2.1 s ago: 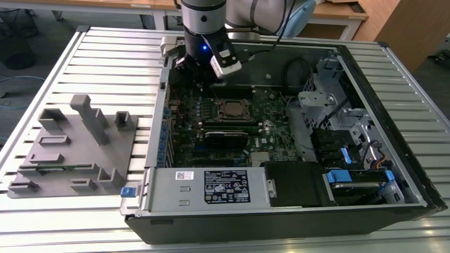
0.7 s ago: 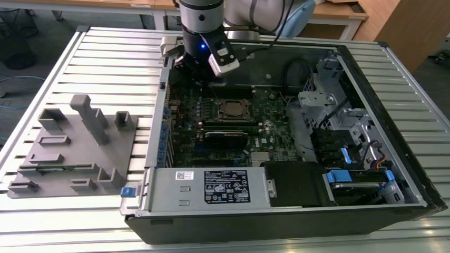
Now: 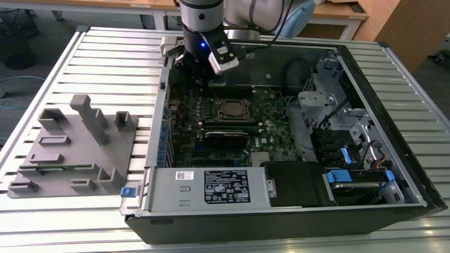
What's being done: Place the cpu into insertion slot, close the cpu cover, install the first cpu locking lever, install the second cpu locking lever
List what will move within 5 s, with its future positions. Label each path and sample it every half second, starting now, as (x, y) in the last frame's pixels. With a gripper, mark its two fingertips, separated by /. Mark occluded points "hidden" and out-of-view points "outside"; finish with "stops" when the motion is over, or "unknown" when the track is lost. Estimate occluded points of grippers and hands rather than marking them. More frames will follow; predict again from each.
metal CPU locking lever: (214, 92) (214, 92) (214, 92) (214, 92) (214, 92) (214, 92) (214, 92) (216, 91) (220, 91) (224, 92) (228, 92)
gripper: (207, 96)/(206, 96) (206, 95)/(206, 95) (206, 94)/(206, 94) (206, 93)/(205, 93) (205, 92)/(205, 92) (206, 91)/(205, 91) (208, 91)/(207, 91) (211, 91)/(211, 91) (216, 91)/(216, 91) (220, 91)/(220, 91) (220, 91)/(220, 91)

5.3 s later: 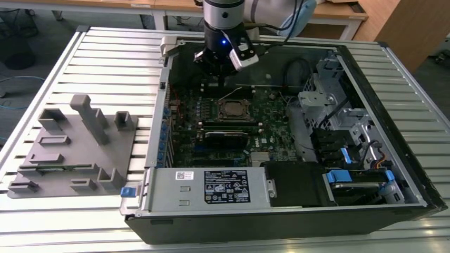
gripper: (222, 91)/(222, 91) (226, 92)/(226, 92) (230, 92)/(229, 92) (231, 93)/(231, 93) stops

